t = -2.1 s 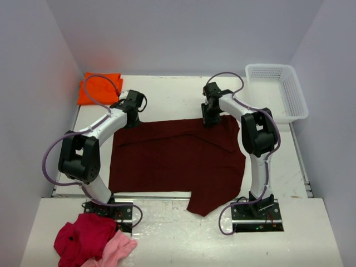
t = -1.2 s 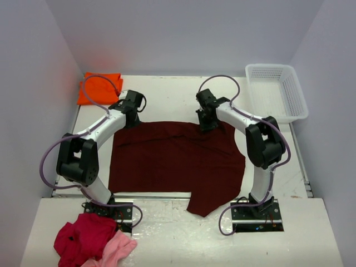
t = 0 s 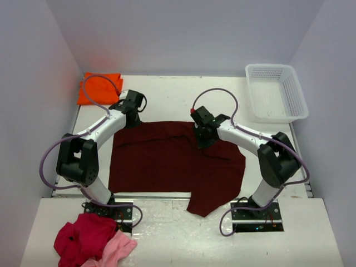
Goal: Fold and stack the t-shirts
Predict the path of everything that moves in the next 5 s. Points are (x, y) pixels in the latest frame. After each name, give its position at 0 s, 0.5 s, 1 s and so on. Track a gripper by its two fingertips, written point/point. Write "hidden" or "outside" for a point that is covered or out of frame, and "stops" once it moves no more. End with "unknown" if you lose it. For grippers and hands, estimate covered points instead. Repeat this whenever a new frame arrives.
dark red t-shirt: (181, 160) (181, 160) (181, 160) (181, 160) (181, 159) (183, 158) (184, 157) (184, 157) (182, 155) (175, 152) (174, 151)
robot's left gripper: (132, 125)/(133, 125) (134, 126)/(135, 126) (135, 126)/(136, 126) (136, 126)/(137, 126) (137, 126)/(138, 126) (138, 132)/(139, 132) (134, 128)/(135, 128) (127, 128)/(127, 128) (127, 124)/(127, 124) (121, 121)/(121, 121) (121, 119)/(121, 119)
robot's right gripper: (199, 148)/(201, 148) (211, 126)/(219, 126) (218, 114)/(225, 115) (224, 116)/(229, 116) (227, 115)/(227, 115) (234, 112)/(234, 112) (232, 109)/(243, 109) (223, 111)/(223, 111) (226, 117)/(226, 117) (222, 123)/(222, 123) (215, 125)/(215, 125)

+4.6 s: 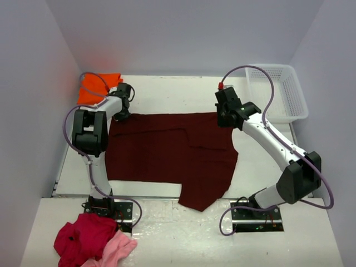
dark red t-shirt: (175, 151) (174, 151) (174, 150) (174, 148) (174, 147) (175, 145) (176, 142) stops
robot's left gripper: (121, 120)/(121, 120) (121, 119)/(121, 119) (130, 117)/(130, 117) (130, 132)/(130, 132) (132, 129)/(132, 129) (132, 128)/(132, 128) (132, 128)/(132, 128) (133, 127)/(133, 127) (135, 127)/(135, 127) (134, 122)/(134, 122) (137, 138)/(137, 138)
robot's right gripper: (222, 123)/(222, 123) (214, 126)/(214, 126) (207, 140)/(207, 140) (206, 142)/(206, 142) (205, 141)/(205, 141) (204, 134)/(204, 134) (207, 127)/(207, 127) (209, 115)/(209, 115) (216, 134)/(216, 134) (211, 157)/(211, 157) (207, 159)/(207, 159)

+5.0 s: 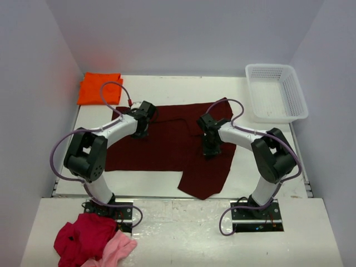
robot's left gripper: (137, 137)/(137, 137) (139, 138)/(139, 138) (139, 137)/(139, 137) (139, 138)/(139, 138) (141, 134)/(141, 134) (141, 131)/(141, 131) (142, 131)/(142, 130) (142, 131)/(142, 131) (140, 133)/(141, 133) (128, 141)/(134, 139) (124, 141)/(128, 140)
robot's right gripper: (207, 159)/(207, 159) (206, 158)/(206, 158) (205, 154)/(205, 154) (209, 143)/(209, 143) (211, 154)/(220, 155) (214, 189)/(223, 189) (208, 193)/(217, 194) (206, 191)/(214, 192) (208, 190)/(208, 190) (203, 184)/(203, 184) (190, 170)/(192, 170)

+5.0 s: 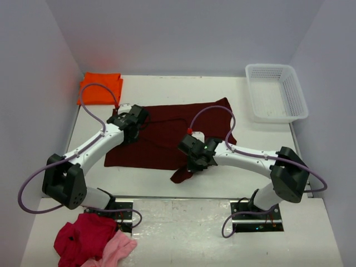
robot's left gripper: (124, 142)/(128, 140) (126, 141)/(130, 140) (125, 142)/(129, 142) (124, 143)/(129, 142) (124, 143)/(129, 142) (124, 143)/(129, 142) (124, 143)/(129, 142) (124, 144)/(129, 143) (121, 147)/(128, 145) (106, 147)/(121, 143) (101, 152)/(117, 147)
robot's right gripper: (192, 170)/(192, 170) (188, 170)/(195, 169) (187, 163)/(194, 162) (191, 171)/(197, 171) (187, 172)/(193, 172) (186, 172)/(192, 172) (187, 177)/(192, 176) (187, 174)/(189, 174) (190, 171)/(190, 171) (189, 167)/(189, 167) (188, 165)/(188, 165)

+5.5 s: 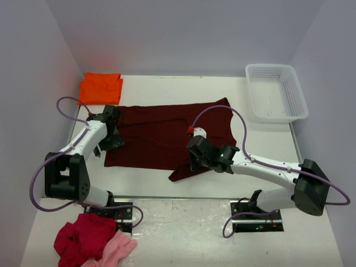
dark red t-shirt: (174, 137) (174, 137) (174, 137) (174, 137) (174, 137) (174, 137) (173, 137) (173, 137) (173, 135) (174, 131) (174, 126)
robot's left gripper: (101, 157)/(116, 150) (103, 166)/(115, 159) (103, 165)/(114, 159) (105, 159)/(114, 153) (102, 168)/(111, 162) (103, 170)/(111, 165) (110, 165)/(110, 165) (108, 160)/(108, 160) (110, 158)/(110, 158) (105, 147)/(105, 147) (104, 134)/(104, 134)
robot's right gripper: (190, 165)/(190, 165) (191, 165)/(191, 165) (191, 165)/(191, 165) (190, 165)/(190, 165) (190, 165)/(190, 165) (191, 165)/(191, 165) (191, 166)/(191, 166) (200, 163)/(200, 163) (224, 159)/(224, 159) (239, 146)/(239, 146) (232, 124)/(232, 124)

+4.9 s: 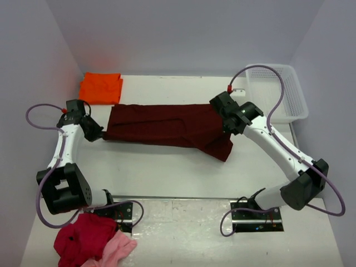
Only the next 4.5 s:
dark red t-shirt: (174, 126) (174, 126) (173, 125) (173, 125) (172, 124) (172, 124) (172, 124) (173, 125) (173, 129) (172, 137)
robot's left gripper: (103, 136)/(103, 136) (116, 127)/(116, 127) (116, 120)/(116, 120) (112, 126)/(120, 119) (109, 121)/(124, 110) (140, 121)/(140, 121) (147, 129)/(147, 129) (150, 128)/(150, 128) (147, 136)/(147, 136) (146, 144)/(146, 144)
robot's right gripper: (233, 128)/(233, 128) (230, 115)/(230, 115) (229, 112)/(229, 112) (228, 108)/(228, 108) (223, 100)/(230, 101) (212, 112)/(212, 112) (204, 136)/(204, 136) (201, 137)/(201, 137) (203, 141)/(203, 141) (206, 150)/(206, 150)

